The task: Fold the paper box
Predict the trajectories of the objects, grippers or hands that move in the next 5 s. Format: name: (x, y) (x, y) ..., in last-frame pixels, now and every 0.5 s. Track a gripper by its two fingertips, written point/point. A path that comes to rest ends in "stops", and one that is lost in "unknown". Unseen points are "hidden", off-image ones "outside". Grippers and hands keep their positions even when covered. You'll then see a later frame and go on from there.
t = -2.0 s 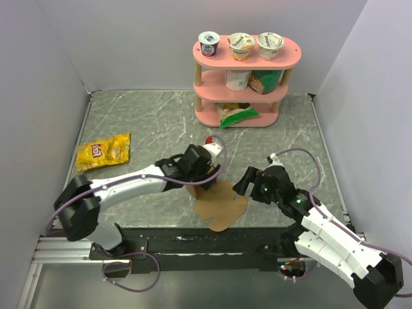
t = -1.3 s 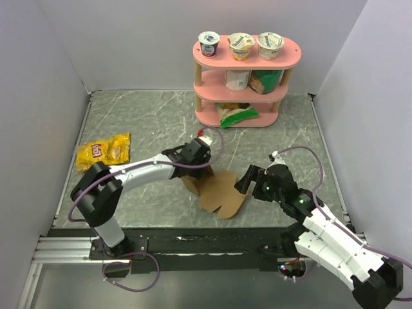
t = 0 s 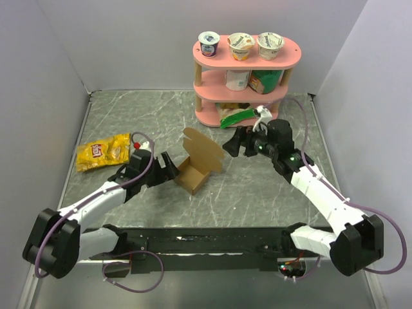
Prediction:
brown paper box: (200, 161) (199, 164) (198, 168) (195, 172) (195, 172) (199, 160) (201, 160) (202, 158) (203, 154) (205, 156) (204, 158)
robot's left gripper: (162, 179)/(180, 172) (167, 186)/(178, 180) (174, 183)/(183, 178) (175, 184)/(184, 178) (159, 172)/(174, 167) (163, 153)/(180, 156) (165, 152)/(182, 157) (166, 154)/(182, 158) (165, 153)/(181, 159) (171, 154)/(186, 161) (170, 144)/(181, 153)
robot's right gripper: (224, 145)/(240, 143) (199, 139)/(214, 128) (188, 161)/(202, 148) (184, 176)/(199, 161) (191, 171)/(204, 160) (206, 155)/(210, 150) (207, 148)/(209, 145) (202, 147)/(210, 134) (201, 138)/(202, 137) stops

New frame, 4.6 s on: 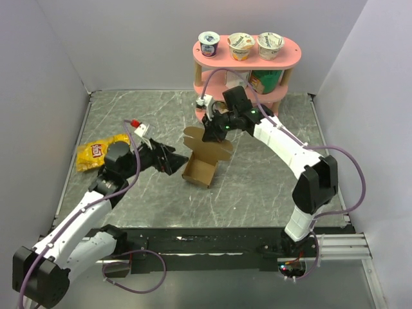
brown paper box: (205, 156) (204, 158) (202, 161) (201, 164) (200, 164) (202, 165) (202, 161) (200, 154) (198, 147) (201, 150) (201, 151)
robot's left gripper: (174, 149)/(187, 157) (168, 144)/(180, 154) (176, 144)/(188, 154) (182, 147)/(190, 153) (185, 151)/(190, 153) (187, 153)/(187, 154) (180, 151)/(180, 151) (173, 143)/(173, 143) (180, 148)/(180, 148) (183, 152)/(183, 152) (183, 154)/(183, 154)
robot's right gripper: (203, 140)/(203, 140) (202, 141)/(202, 141) (200, 144)/(200, 144) (199, 144)/(199, 144) (200, 143)/(200, 143) (198, 145)/(198, 145) (195, 130)/(207, 117) (225, 129)/(238, 117) (213, 144)/(221, 131) (221, 138)/(227, 125) (215, 145)/(217, 134)

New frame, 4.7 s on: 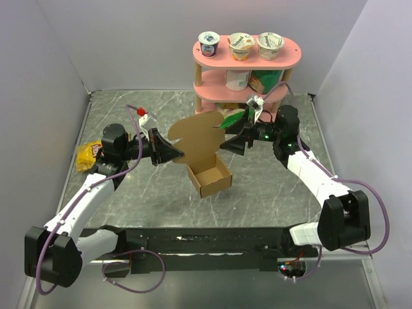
brown paper box: (202, 152) (200, 149) (198, 147) (196, 149) (196, 157) (200, 162) (205, 167) (212, 171) (214, 178) stops
robot's left gripper: (183, 153)/(183, 153) (182, 152)/(182, 152) (179, 148)/(179, 148) (179, 146)/(179, 146) (183, 151)/(183, 151) (184, 161)/(184, 161) (188, 163)/(188, 163) (198, 166)/(198, 166) (200, 170)/(200, 170) stops
robot's right gripper: (220, 145)/(223, 131) (209, 142)/(212, 136) (211, 139)/(214, 136) (210, 142)/(210, 142) (210, 150)/(210, 150) (210, 158)/(210, 158) (210, 159)/(231, 156) (212, 149)/(223, 129) (208, 151)/(208, 133) (216, 156)/(215, 137) (214, 158)/(214, 146)

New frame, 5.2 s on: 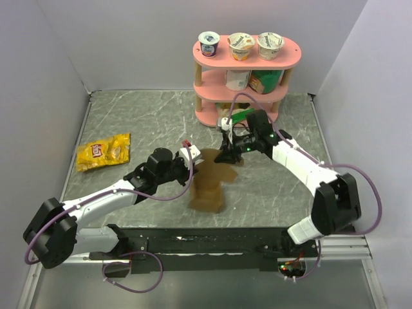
brown paper box: (210, 178) (213, 174) (216, 170) (218, 167) (218, 167) (216, 166) (213, 167) (211, 165) (212, 163) stops
robot's left gripper: (198, 169)/(198, 170) (189, 148)/(204, 162) (173, 147)/(186, 154) (184, 139)/(193, 140) (195, 145)/(204, 148) (198, 152)/(206, 155) (194, 158)/(202, 159) (194, 164)/(199, 165) (195, 164)/(198, 164) (179, 151)/(193, 155) (189, 140)/(200, 146)
robot's right gripper: (214, 161)/(214, 158) (218, 155)/(218, 155) (221, 150)/(221, 150) (222, 152)/(222, 152) (222, 151)/(222, 151) (219, 151)/(219, 151) (216, 152)/(216, 152) (210, 158)/(217, 149) (224, 164)/(241, 151) (226, 166)/(241, 159) (228, 162)/(235, 159)

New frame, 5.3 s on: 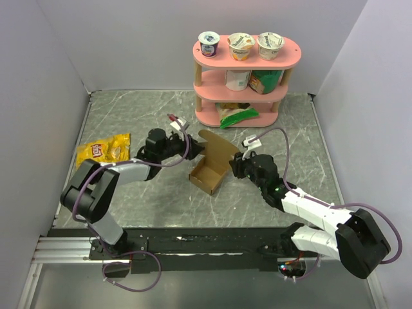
brown paper box: (213, 162) (212, 159) (210, 159) (207, 162) (205, 167) (206, 166) (208, 162) (209, 163) (210, 164) (211, 165) (216, 170)
robot's left gripper: (197, 142)/(204, 148) (207, 148)/(208, 148) (197, 149)/(209, 154) (186, 149)/(198, 158) (192, 152)/(198, 158) (194, 155)/(194, 155) (195, 154)/(195, 154) (197, 156)/(197, 156) (198, 158)/(198, 158) (198, 159)/(198, 159) (203, 162)/(203, 162)
robot's right gripper: (230, 161)/(235, 159) (231, 159)/(231, 159) (228, 159)/(228, 159) (224, 161)/(224, 161) (219, 166)/(219, 166) (222, 161)/(222, 161) (222, 154)/(222, 154) (224, 153)/(224, 153) (224, 153)/(224, 153) (224, 155)/(224, 155) (225, 167)/(237, 165)

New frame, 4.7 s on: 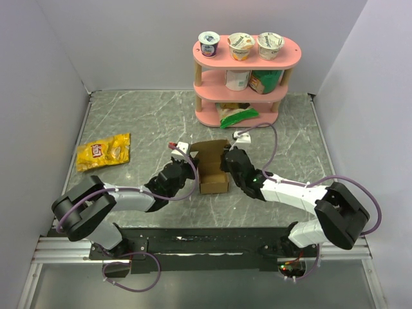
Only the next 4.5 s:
brown paper box: (212, 165) (218, 172) (218, 171) (218, 170) (217, 168) (214, 169) (213, 170) (211, 171) stops
robot's right gripper: (222, 156)/(226, 156) (229, 166)/(240, 163) (230, 169)/(238, 165) (234, 168)/(234, 168) (230, 166)/(230, 166) (228, 169)/(228, 169) (228, 171)/(228, 171) (226, 168)/(226, 168) (224, 175)/(224, 175) (218, 177)/(225, 177)

